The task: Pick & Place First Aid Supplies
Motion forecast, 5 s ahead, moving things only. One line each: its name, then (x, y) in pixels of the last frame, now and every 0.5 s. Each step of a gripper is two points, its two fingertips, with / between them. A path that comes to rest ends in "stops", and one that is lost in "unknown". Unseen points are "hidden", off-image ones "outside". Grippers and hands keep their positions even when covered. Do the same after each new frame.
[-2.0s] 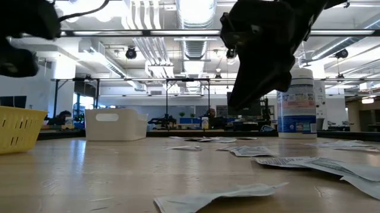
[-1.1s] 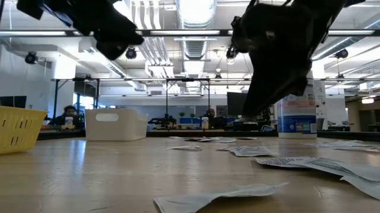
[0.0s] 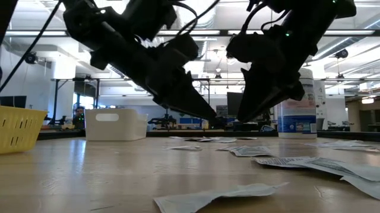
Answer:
robot's left gripper: (210, 115)/(212, 114) (218, 136)/(220, 137) (209, 151)/(212, 153) (200, 159)/(205, 160) stops
robot's right gripper: (240, 120)/(242, 121) (240, 120)/(243, 121) (241, 121)/(244, 122) (249, 131)/(252, 131) (273, 136)/(278, 134) (299, 136)/(303, 136) (250, 127)/(255, 132) (242, 141)/(250, 145) (249, 147)/(257, 152) (255, 149)/(263, 154) (251, 143)/(258, 149)

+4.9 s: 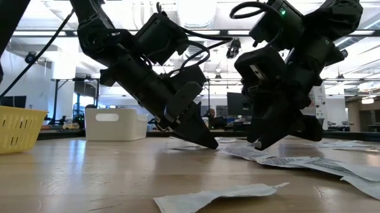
striped bandage packet: (236, 146) (235, 143) (236, 139) (236, 138) (237, 138) (239, 140) (236, 125) (232, 99) (213, 91) (200, 78) (193, 72)
robot's left gripper: (202, 158)/(206, 159) (204, 158)/(207, 159) (205, 159)/(206, 160) (204, 156)/(206, 157) (205, 156)/(207, 156) (211, 148)/(213, 148) (193, 94)/(192, 90) (186, 75)/(184, 67) (193, 65)/(190, 54) (189, 71)/(187, 61) (185, 71)/(185, 71)
robot's right gripper: (252, 143)/(259, 150) (239, 143)/(245, 150) (231, 136)/(236, 143) (233, 132)/(235, 137) (237, 137)/(237, 137) (241, 141)/(241, 141) (242, 133)/(242, 133) (235, 97)/(235, 97) (220, 86)/(220, 86) (197, 66)/(197, 66) (198, 68)/(198, 68)

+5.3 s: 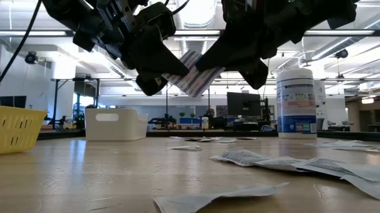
striped bandage packet: (193, 73) (175, 88) (157, 88) (141, 91) hidden hidden hidden hidden hidden hidden hidden
robot's left gripper: (184, 72)/(184, 72) (169, 86)/(169, 86) (150, 87)/(150, 87) (138, 88)/(138, 88) (121, 103)/(121, 103) (113, 115)/(113, 115) (116, 112)/(118, 111) (121, 97)/(125, 96) (143, 72)/(145, 69) (156, 62)/(158, 57) (177, 94)/(180, 93)
robot's right gripper: (198, 68)/(199, 69) (207, 66)/(210, 74) (216, 70)/(218, 76) (217, 73)/(218, 77) (217, 73)/(218, 77) (217, 74)/(218, 77) (217, 74)/(218, 77) (217, 76)/(218, 79) (217, 76)/(218, 80) (213, 77)/(215, 80) (214, 94)/(217, 96)

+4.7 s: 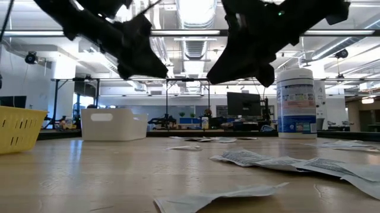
white gauze packet: (207, 140) (207, 140) (207, 140) (206, 140) (204, 140) (205, 142) (211, 145) (215, 146) (217, 147) (218, 147) (220, 147)
robot's left gripper: (165, 75)/(167, 71) (183, 103)/(186, 103) (189, 111)/(193, 111) (189, 125)/(192, 126) (185, 141)/(188, 142) (178, 154)/(179, 156) (179, 160)/(178, 163) (194, 153)/(195, 155) (195, 152)/(197, 153) (199, 151)/(201, 152) (201, 150)/(203, 151)
robot's right gripper: (209, 79)/(211, 81) (220, 101)/(222, 102) (221, 105)/(223, 106) (221, 105)/(224, 107) (222, 106)/(224, 107) (226, 110)/(228, 111) (234, 114)/(237, 116) (233, 113)/(238, 118) (233, 134)/(244, 142) (230, 143)/(239, 149) (229, 147)/(237, 153)

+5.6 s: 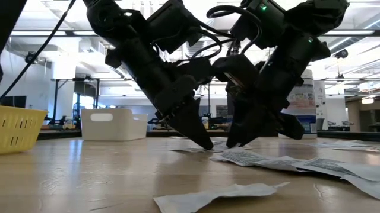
white gauze packet: (223, 147) (238, 131) (253, 115) (267, 98) hidden hidden hidden hidden hidden hidden hidden
robot's left gripper: (204, 148)/(206, 149) (205, 142)/(207, 143) (203, 126)/(205, 126) (197, 115)/(198, 114) (194, 117)/(195, 117) (192, 119)/(193, 119) (188, 122)/(189, 122) (188, 122)/(188, 122) (188, 122)/(188, 122) (183, 124)/(182, 124) (167, 139)/(165, 140)
robot's right gripper: (231, 149)/(233, 150) (232, 149)/(232, 149) (232, 132)/(232, 132) (280, 95)/(280, 95) outside outside outside outside outside outside (291, 62)/(294, 68)

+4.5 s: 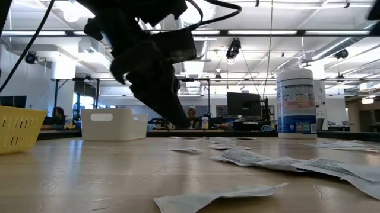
robot's left gripper: (183, 124)/(182, 124) (167, 139)/(165, 140) (169, 144)/(167, 146) (167, 145)/(167, 148) (172, 135)/(172, 136) (171, 142)/(172, 144) (159, 152)/(163, 152) (159, 153)/(162, 152) (160, 152)/(164, 151) (162, 148)/(166, 147) (162, 147)/(166, 147)
robot's right gripper: outside (291, 62)/(294, 68) (240, 104)/(244, 108) (204, 117)/(209, 124) (200, 125)/(207, 133) (194, 122)/(202, 130) (196, 124)/(203, 132) (197, 118)/(204, 123) (196, 124)/(204, 130) (194, 124)/(201, 129) (186, 142)/(194, 147)

